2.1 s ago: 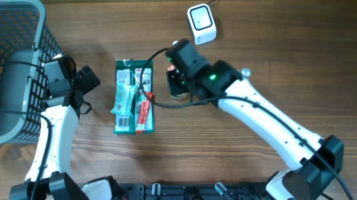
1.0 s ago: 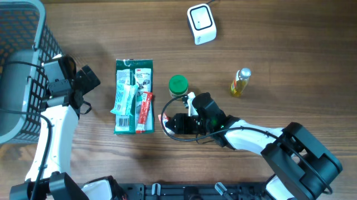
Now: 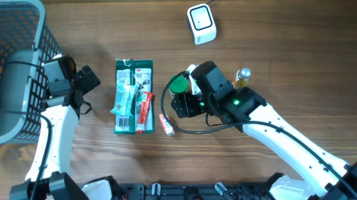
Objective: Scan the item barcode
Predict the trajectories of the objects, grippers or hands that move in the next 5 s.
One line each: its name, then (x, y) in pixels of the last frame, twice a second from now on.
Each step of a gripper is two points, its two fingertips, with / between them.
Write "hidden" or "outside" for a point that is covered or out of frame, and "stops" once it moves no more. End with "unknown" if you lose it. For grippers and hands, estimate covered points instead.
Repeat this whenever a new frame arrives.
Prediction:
small red and white tissue pack: (167, 124) (167, 124) (167, 124) (167, 123) (165, 117) stops
robot's right gripper: (173, 104)/(193, 98) (165, 116)/(191, 105) (158, 130)/(171, 124) (161, 129)/(170, 125) (160, 117)/(171, 114) (153, 112)/(171, 107) (171, 77)/(200, 79) (168, 75)/(189, 89) (170, 83)/(187, 93) (174, 96)/(198, 90) (176, 80)/(195, 99)

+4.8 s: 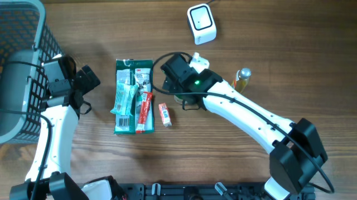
robot's right gripper: (172, 81)/(197, 92) (177, 83)/(194, 99) (172, 81)/(193, 94) (176, 88)/(193, 92) (170, 86)/(196, 78) (171, 91)/(195, 87) (174, 94)/(194, 90) (170, 95)/(196, 92) (193, 75)/(225, 73) (193, 76)/(225, 74) (242, 59)/(268, 66)

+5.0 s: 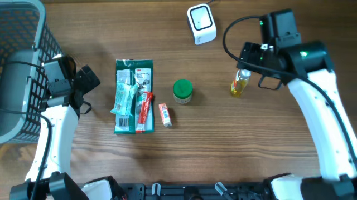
yellow bottle with silver cap: (240, 82) (240, 82) (240, 82) (240, 82) (240, 82) (240, 72) (216, 67) (238, 56) hidden hidden (209, 10)
robot's right gripper: (242, 59)/(268, 66) (234, 77)/(255, 81) (234, 80)/(251, 83) (235, 77)/(252, 81) (233, 78)/(249, 82) (241, 69)/(250, 72) (225, 64)/(226, 63) (239, 63)/(246, 65) (212, 5)/(224, 2) (200, 12)/(206, 7) (196, 17)/(202, 12)

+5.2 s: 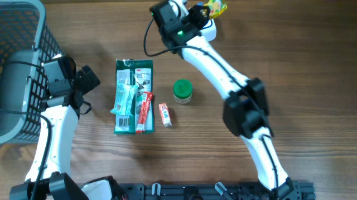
jar with green lid: (182, 91) (182, 91) (182, 91) (182, 91) (182, 91) (182, 91) (189, 93) (200, 95) stops
yellow bottle with silver cap: (212, 10) (292, 79) stops
robot's right gripper: (202, 14)/(209, 9) (295, 58)/(305, 62) (282, 70)/(307, 81) (267, 53)/(300, 60) (181, 78)/(208, 84) (170, 89)/(195, 90) (186, 92)/(208, 93) (193, 94)/(211, 93) (190, 94)/(212, 92) (191, 98)/(212, 97) (192, 98)/(212, 97)

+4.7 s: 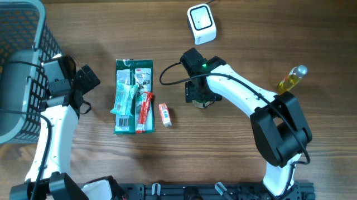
jar with green lid: (201, 96) (201, 96) (202, 95) (195, 95) (202, 84) (222, 37) (183, 7) hidden hidden (255, 72) (247, 98)
robot's right gripper: (192, 98)/(211, 97) (192, 99)/(212, 98) (192, 101)/(212, 100) (191, 87)/(208, 92) (179, 87)/(193, 100) (201, 43)/(222, 42) (177, 14)/(194, 12) outside/(207, 1) outside (244, 73)/(264, 75) (233, 100)/(258, 102)

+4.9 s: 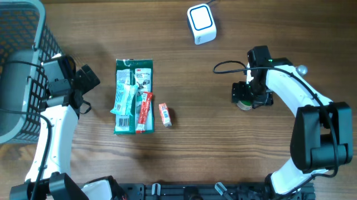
small red and white tissue pack: (165, 114) (165, 114) (165, 114) (165, 114) (165, 114) (165, 114) (165, 114) (176, 110) (184, 108) stops
jar with green lid: (247, 98) (247, 98) (250, 98) (261, 97) (274, 96) stops
robot's right gripper: (234, 101)/(257, 103) (222, 68)/(231, 69) (220, 100)/(231, 101) (242, 101)/(255, 102) (220, 87)/(233, 89) (162, 103)/(175, 100) (161, 115)/(168, 113) (191, 104)/(196, 103) (183, 103)/(196, 101) stops

